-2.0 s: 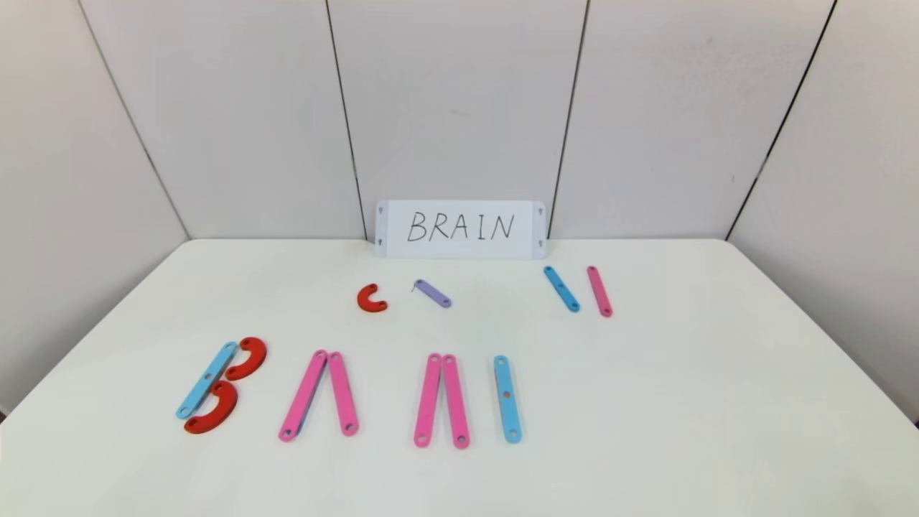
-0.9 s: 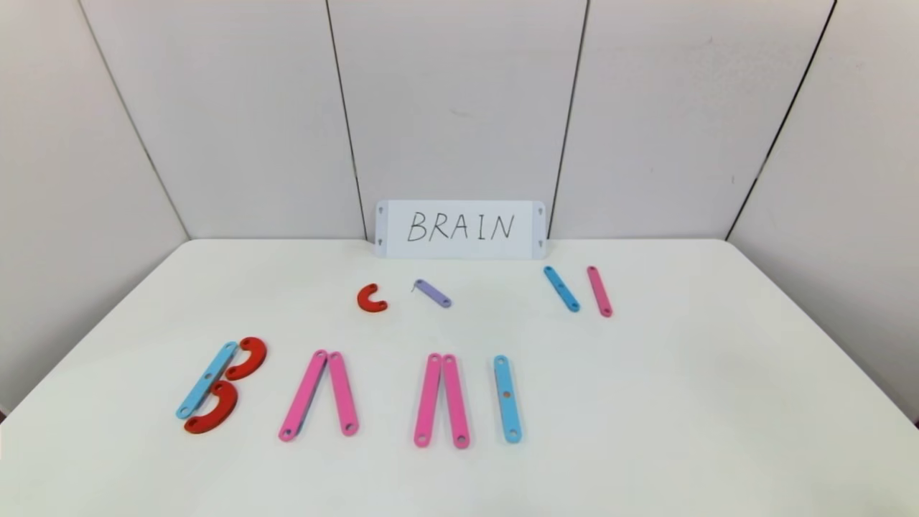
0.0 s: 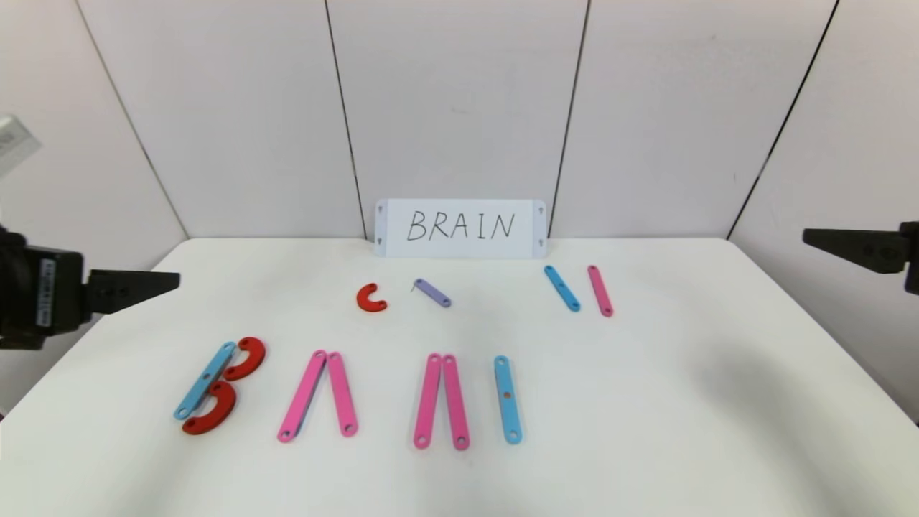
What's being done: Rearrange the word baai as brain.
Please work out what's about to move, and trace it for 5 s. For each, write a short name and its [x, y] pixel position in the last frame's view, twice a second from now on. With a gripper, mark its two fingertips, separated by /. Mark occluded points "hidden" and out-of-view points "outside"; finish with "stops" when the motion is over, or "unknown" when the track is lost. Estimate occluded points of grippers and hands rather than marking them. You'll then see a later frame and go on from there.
pink strip with blue underside: [303, 395] [303, 395] [303, 395] [303, 395] [303, 395] [303, 395] [302, 393] [298, 378] [294, 364] [286, 340] [267, 281]
robot's left gripper: [76, 271]/[168, 282] [188, 290]/[256, 307] [224, 341]/[285, 365] [238, 379]/[296, 404] [254, 381]/[311, 403] [260, 381]/[318, 400] [267, 384]/[316, 400] [288, 391]/[298, 394] [289, 390]/[298, 393] [286, 338]/[295, 340] [265, 282]/[274, 283]
robot's right gripper: [814, 235]/[908, 234] [706, 246]/[778, 241] [664, 261]/[726, 256] [654, 270]/[714, 264] [648, 276]/[708, 270] [646, 279]/[705, 273] [645, 281]/[704, 275] stops

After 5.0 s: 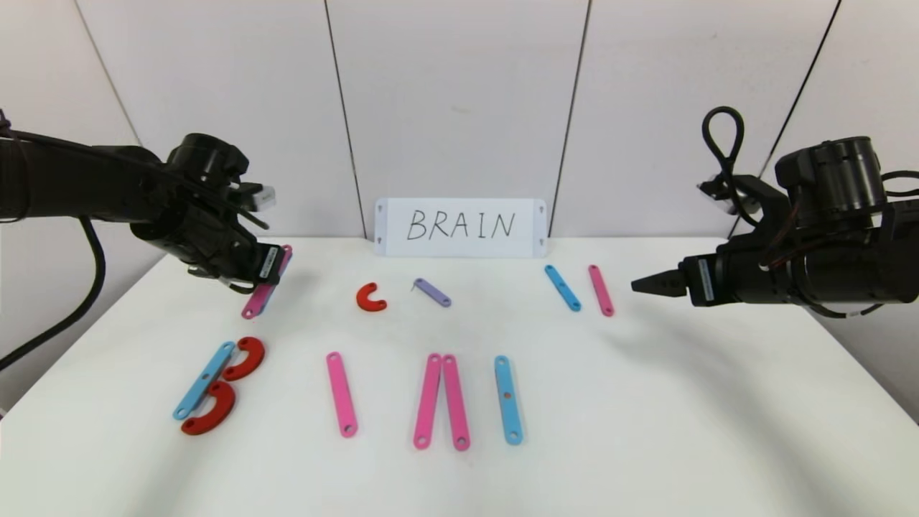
robot's left gripper: [265, 282]/[274, 283] [267, 273]/[276, 273] [270, 283]/[278, 282] [266, 286]/[284, 285] [249, 285]/[300, 280] [243, 284]/[300, 275] [250, 309]/[316, 296] [269, 352]/[343, 338] [285, 383]/[358, 368] [292, 394]/[363, 380] [307, 393]/[349, 385]

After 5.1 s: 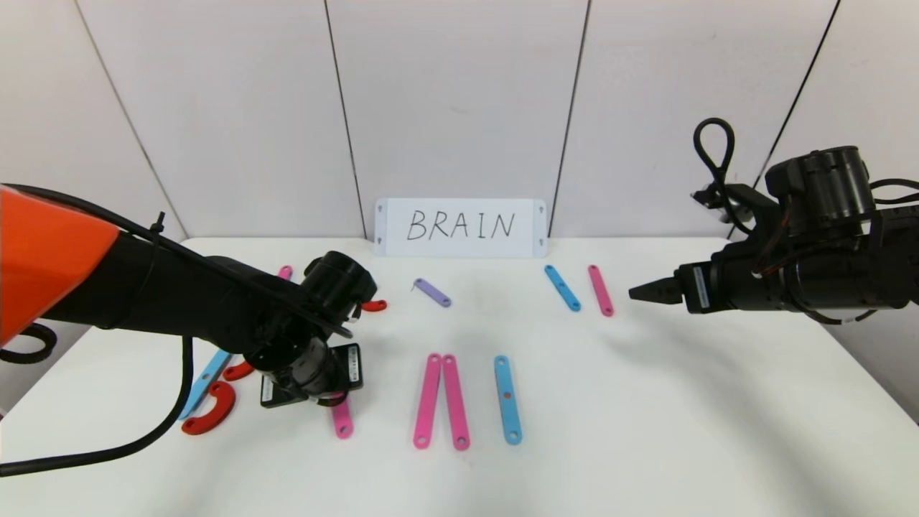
pink strip: [339, 395] [332, 395] [339, 369] [386, 333] [433, 297] [472, 279] [495, 296] [498, 300] [501, 305] [504, 309] [510, 314]
robot's left gripper: [311, 393]/[345, 386] [324, 391]/[335, 389] [331, 367]/[341, 365] [369, 305]/[379, 304] [429, 267]/[438, 267] [471, 273]/[479, 273] [493, 291]/[501, 293] [500, 301]/[508, 302] [502, 303]/[509, 305] [503, 305]/[511, 306] [494, 306]/[524, 311]

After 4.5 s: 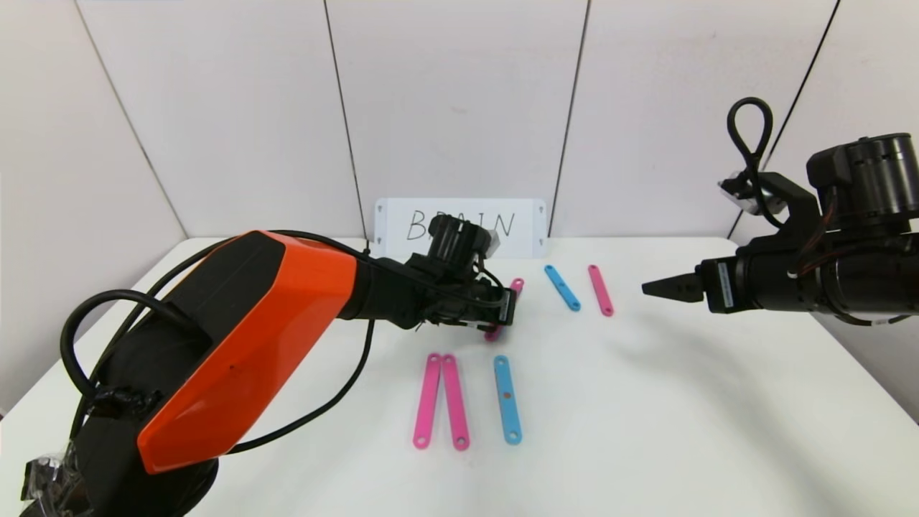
robot's left gripper: [503, 305]/[510, 306] [495, 306]/[522, 310] [485, 303]/[535, 311] [483, 297]/[534, 305] [446, 262]/[499, 267] [343, 237]/[397, 240] [269, 253]/[327, 255] [243, 280]/[299, 279] [249, 293]/[298, 290] [269, 293]/[281, 292] [270, 291]/[278, 291]

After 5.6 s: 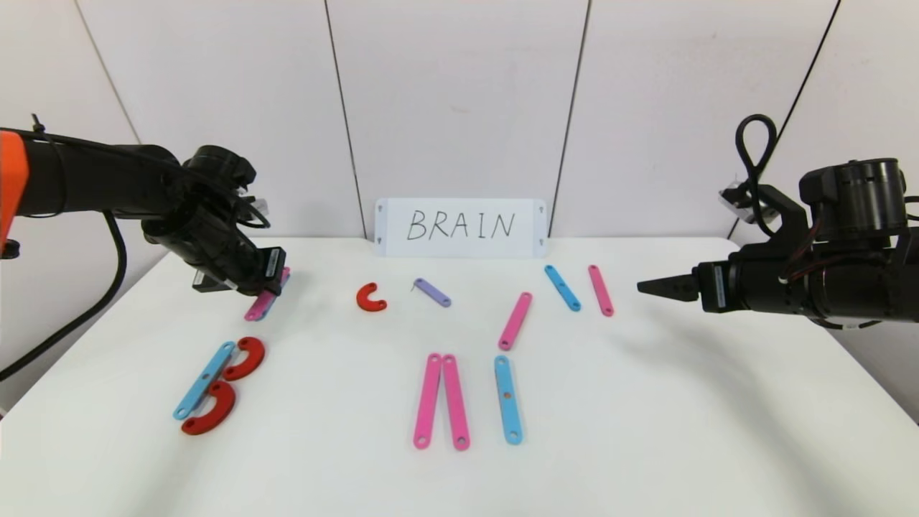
pink strip with blue underside: [267, 294] [277, 334] [284, 354] [290, 369] [295, 382] stops
robot's left gripper: [266, 296]/[275, 295] [275, 338]/[285, 337] [291, 362]/[301, 362] [295, 374]/[304, 374] [295, 383]/[304, 383] [295, 385]/[305, 385] [291, 384]/[310, 384] [272, 381]/[332, 381] [276, 361]/[341, 360] [297, 310]/[358, 301] [318, 303]/[373, 293]

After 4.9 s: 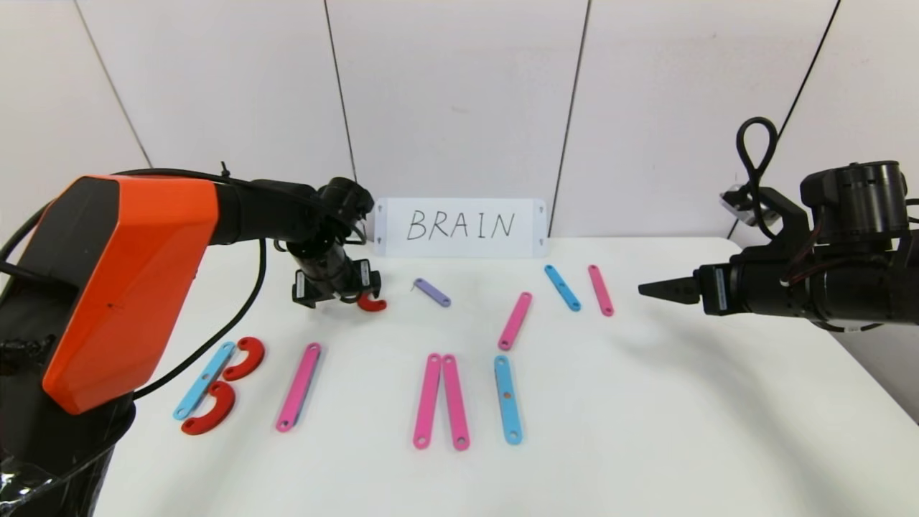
small red C-shaped piece: [370, 297] [370, 297] [362, 302] [361, 302] [362, 297] [363, 284] [364, 291] [351, 320] [359, 337] [351, 339] [342, 340]
robot's left gripper: [317, 304]/[373, 294] [321, 306]/[373, 296] [341, 304]/[358, 301] [346, 304]/[354, 303] [354, 290]/[361, 291] [359, 270]/[364, 275] [361, 284]/[362, 292] [354, 310]/[351, 318] [364, 325]/[361, 333] [357, 328]/[354, 336] [351, 330]/[345, 338]
robot's right gripper: [646, 289]/[699, 284] [646, 291]/[699, 286] [645, 292]/[698, 286] [645, 292]/[698, 287] [648, 292]/[701, 286] [650, 294]/[703, 288] [659, 289]/[712, 282] [665, 284]/[720, 276] stops

